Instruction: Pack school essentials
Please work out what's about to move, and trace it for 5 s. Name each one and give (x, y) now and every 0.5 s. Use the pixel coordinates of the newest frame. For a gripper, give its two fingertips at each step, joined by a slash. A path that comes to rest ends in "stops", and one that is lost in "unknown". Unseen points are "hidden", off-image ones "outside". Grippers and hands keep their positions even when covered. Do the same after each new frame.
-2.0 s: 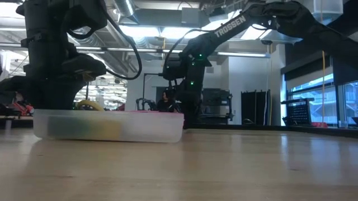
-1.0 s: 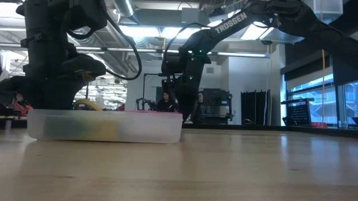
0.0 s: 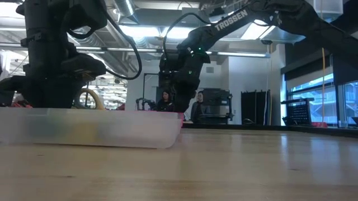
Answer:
translucent pencil box with pink lid: (89, 127) (88, 128) (88, 128) (88, 129) (89, 127) (93, 121) (95, 118) (97, 118) (95, 115) (89, 106) (80, 113)
robot's left gripper: (53, 129)/(61, 128) (52, 129)/(61, 128) (52, 129)/(61, 128) (52, 129)/(60, 128) (51, 129)/(60, 129) (53, 129)/(62, 128) (50, 126)/(58, 125) (56, 110)/(64, 107) (51, 88)/(58, 84) (56, 77)/(62, 73) (52, 74)/(58, 70)
robot's right gripper: (173, 114)/(172, 121) (171, 123)/(173, 127) (171, 129)/(175, 131) (168, 125)/(170, 130) (163, 114)/(164, 126) (159, 97)/(156, 118) (153, 92)/(148, 115) (151, 91)/(146, 113) (151, 85)/(145, 110) (132, 50)/(121, 79) (110, 35)/(96, 65)

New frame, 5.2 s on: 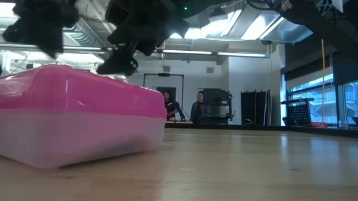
translucent pencil box with pink lid: (76, 116) (76, 116) (77, 117) (92, 119) (126, 120) (148, 120) (148, 119) (151, 120) (156, 120) (162, 120) (168, 120)
robot's left gripper: (50, 62)/(56, 58) (61, 46)/(62, 36) (26, 72)/(22, 61) (34, 102)/(33, 95) (94, 109)/(98, 105) (127, 93)/(132, 89) (104, 54)/(107, 50) (91, 43)/(93, 39) stops
robot's right gripper: (108, 37)/(96, 67) (145, 28)/(135, 62) (150, 19)/(140, 52) (154, 20)/(144, 53) (175, 11)/(168, 35) (180, 2)/(169, 28) outside/(148, 23) (142, 52)/(126, 78) (160, 81)/(141, 101) (185, 98)/(170, 108) (222, 44)/(207, 69)

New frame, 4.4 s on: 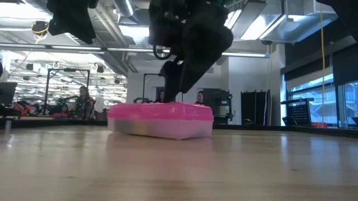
translucent pencil box with pink lid: (161, 120) (167, 120) (173, 120) stops
robot's left gripper: (91, 43)/(94, 39) (92, 42)/(95, 37) (91, 41)/(93, 35) (84, 24)/(84, 24) (79, 0)/(79, 0) outside outside (88, 13)/(88, 13) (91, 32)/(91, 32) (91, 36)/(90, 35) (91, 35)/(91, 35)
robot's right gripper: (182, 96)/(165, 106) (218, 57)/(202, 79) (228, 31)/(221, 47) outside/(248, 3) outside outside outside (295, 1)/(295, 1) (283, 38)/(283, 39) (275, 56)/(275, 56) (275, 56)/(275, 57)

